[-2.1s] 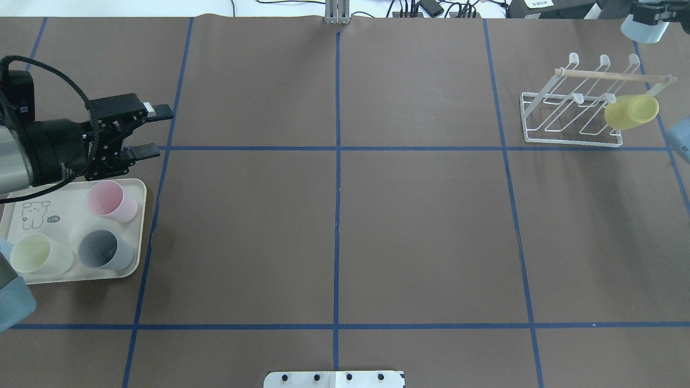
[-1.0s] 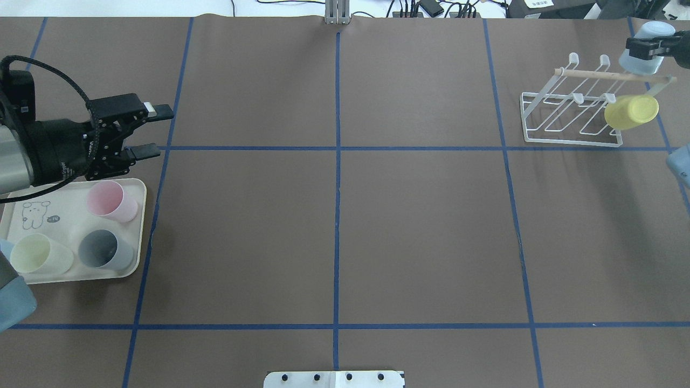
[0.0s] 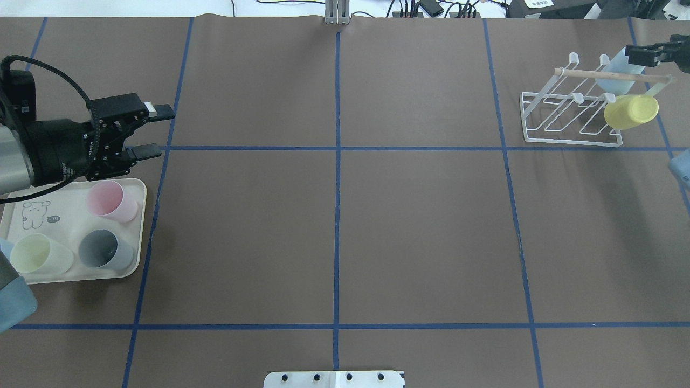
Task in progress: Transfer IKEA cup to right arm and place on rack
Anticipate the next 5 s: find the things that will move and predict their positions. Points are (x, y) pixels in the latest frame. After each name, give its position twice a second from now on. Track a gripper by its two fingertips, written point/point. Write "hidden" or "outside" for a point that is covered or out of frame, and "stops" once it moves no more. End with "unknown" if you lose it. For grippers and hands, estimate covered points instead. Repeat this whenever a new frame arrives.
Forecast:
pink cup: (112, 202) (112, 202) (112, 202) (112, 202) (112, 202) (112, 202) (112, 202) (112, 202) (112, 202) (112, 202) (86, 185)
robot's left gripper: (159, 147)/(171, 113) (148, 144)/(162, 111) (68, 162)/(95, 144) (8, 200)/(45, 198) (39, 198)/(75, 200) (52, 192)/(88, 196) (63, 189)/(95, 192) (74, 186)/(102, 189) (81, 191)/(106, 194) (90, 198)/(104, 200) (68, 182)/(70, 182)
robot's right gripper: (628, 50)/(669, 40) (620, 35)/(659, 26) (610, 14)/(644, 14) (554, 20)/(582, 35) (516, 23)/(542, 46) (500, 25)/(526, 50) (496, 22)/(522, 48) (495, 20)/(520, 46) (494, 20)/(519, 46) stops

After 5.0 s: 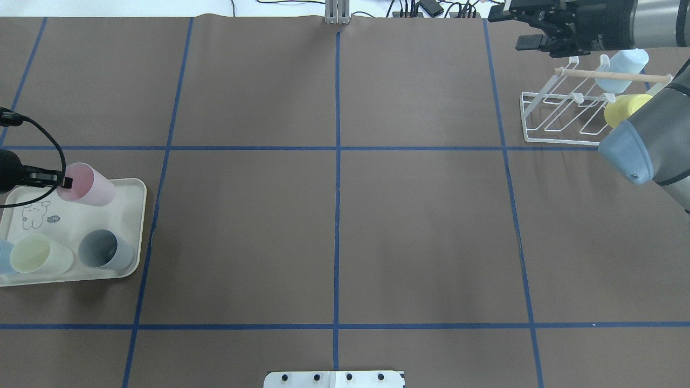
pink cup: (85, 184) (90, 129) (138, 69) (170, 47) (205, 32) (230, 37) (268, 39) (283, 41) (294, 43) (299, 44) (302, 46)
robot's left gripper: (67, 181)/(69, 181) (64, 128)/(65, 128) (117, 79)/(118, 79) (160, 66)/(160, 65) (198, 60)/(198, 58) (229, 68)/(228, 66) (268, 69)/(267, 68) (286, 68)/(285, 66) (295, 71)/(294, 70) (301, 73)/(300, 71) (305, 82)/(300, 70)
robot's right gripper: (489, 18)/(515, 44) (450, 35)/(477, 59) (371, 60)/(400, 87) (313, 38)/(341, 79) (300, 16)/(323, 66) (300, 7)/(320, 59) (299, 11)/(318, 61) (299, 12)/(317, 62) (298, 11)/(316, 61) (297, 11)/(316, 61) (297, 16)/(310, 53)

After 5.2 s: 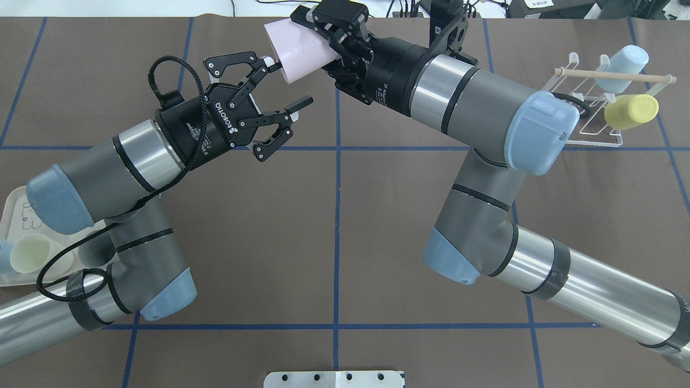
pink cup: (303, 46) (326, 30) (378, 19) (484, 36) (578, 56) (623, 74) (632, 84) (630, 90) (625, 90) (620, 90) (609, 96)
robot's left gripper: (309, 95)/(293, 60) (304, 112)/(280, 53) (288, 124)/(270, 69) (251, 143)/(243, 99) (225, 151)/(217, 111) stops
robot's right gripper: (297, 16)/(311, 53) outside/(320, 38) outside/(380, 19) (482, 12)/(496, 33) (564, 41)/(588, 49) (611, 65)/(643, 64) (615, 76)/(649, 75) (611, 82)/(645, 80) (605, 82)/(639, 79) (602, 81)/(636, 79) (590, 88)/(623, 85)

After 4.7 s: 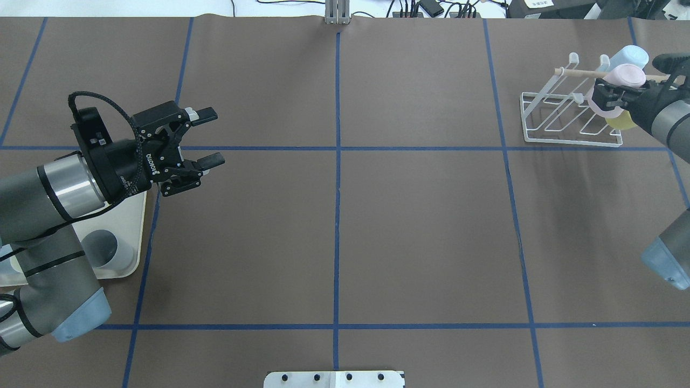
pink cup: (617, 91) (604, 100) (594, 107) stops
robot's left gripper: (222, 154)/(215, 114) (221, 155)/(214, 115) (215, 158)/(210, 120) (189, 160)/(195, 128) (75, 151)/(96, 134) outside/(6, 185) outside outside outside outside outside
robot's right gripper: (598, 83)/(631, 80) (586, 92)/(618, 89) (576, 97)/(619, 91) (586, 83)/(628, 78) (574, 78)/(610, 79) (542, 62)/(573, 75) (516, 62)/(546, 78) (509, 65)/(539, 82) stops

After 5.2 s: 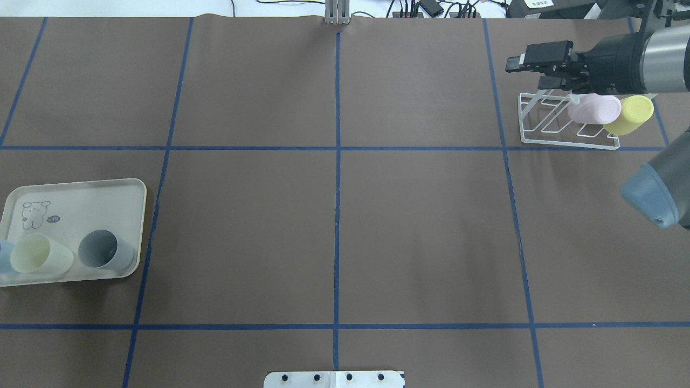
light blue cup: (2, 257) hidden hidden (4, 81) (80, 53) (154, 46) (180, 38) (214, 53) (246, 61) (278, 69) (293, 78)
robot's left gripper: outside outside outside outside (60, 64)/(62, 63) (141, 63)/(142, 62) (174, 60)/(174, 58) (224, 77)/(223, 76) (265, 80)/(264, 78) (285, 93)/(284, 91) (295, 103)/(294, 101)
robot's right gripper: (507, 67)/(537, 83) (505, 66)/(535, 82) (496, 69)/(526, 84) (481, 66)/(511, 83) (438, 49)/(467, 74) (391, 39)/(417, 74) (342, 68)/(365, 105) (317, 66)/(338, 106) (305, 63)/(327, 104) stops

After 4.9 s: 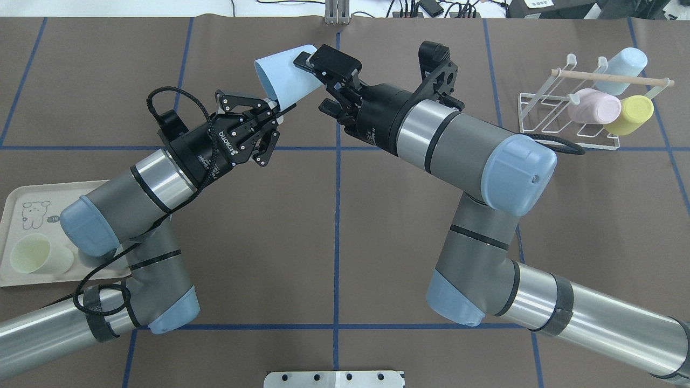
light blue cup: (290, 75) (301, 84) (306, 85) (308, 84) (310, 82) (320, 77) (388, 48) (455, 19) (529, 17) (589, 20) (613, 28)
robot's left gripper: (292, 99)/(291, 98) (303, 107)/(302, 106) (308, 108)/(308, 106) (312, 107)/(311, 105) (313, 113)/(308, 102) (311, 132)/(289, 85) (284, 135)/(262, 86) (220, 114)/(205, 63) (156, 126)/(162, 89) (90, 133)/(106, 108) (78, 134)/(94, 112)
robot's right gripper: (300, 61)/(323, 102) (305, 51)/(326, 94) (306, 52)/(327, 94) (305, 54)/(325, 95) (306, 58)/(320, 90) (311, 49)/(323, 82) outside/(367, 29) outside/(460, 11) (522, 8)/(548, 16) (578, 8)/(609, 5) (595, 21)/(626, 16)

